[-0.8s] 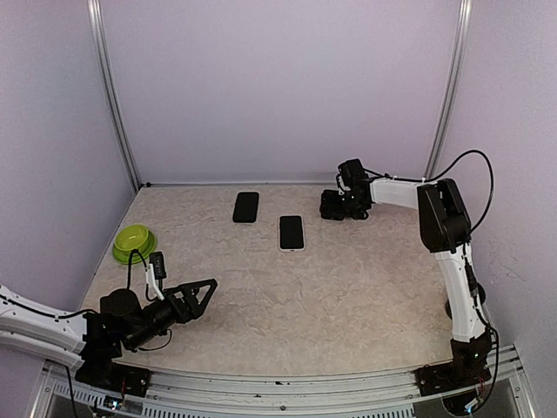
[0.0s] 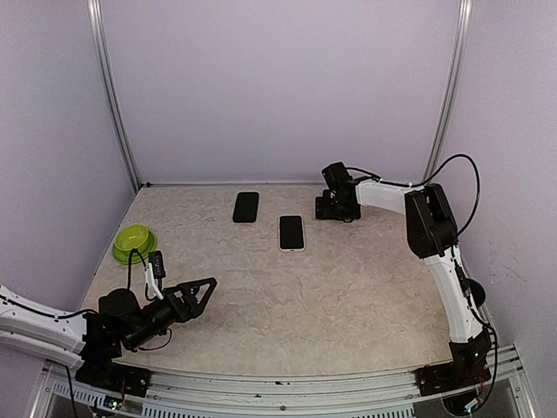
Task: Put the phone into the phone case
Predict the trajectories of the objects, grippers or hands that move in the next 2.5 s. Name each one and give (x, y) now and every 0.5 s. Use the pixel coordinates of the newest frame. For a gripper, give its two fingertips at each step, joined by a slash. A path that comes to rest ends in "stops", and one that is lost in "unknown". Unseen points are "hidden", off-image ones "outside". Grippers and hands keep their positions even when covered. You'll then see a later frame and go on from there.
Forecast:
robot's left gripper: (198, 285)/(215, 281) (197, 284)/(213, 279) (196, 283)/(213, 278) (181, 241)/(209, 231) (170, 231)/(203, 223) unknown
robot's right gripper: (322, 214)/(350, 215) (324, 215)/(352, 216) (326, 219)/(354, 218) (348, 226)/(379, 222) (380, 220)/(413, 214) unknown

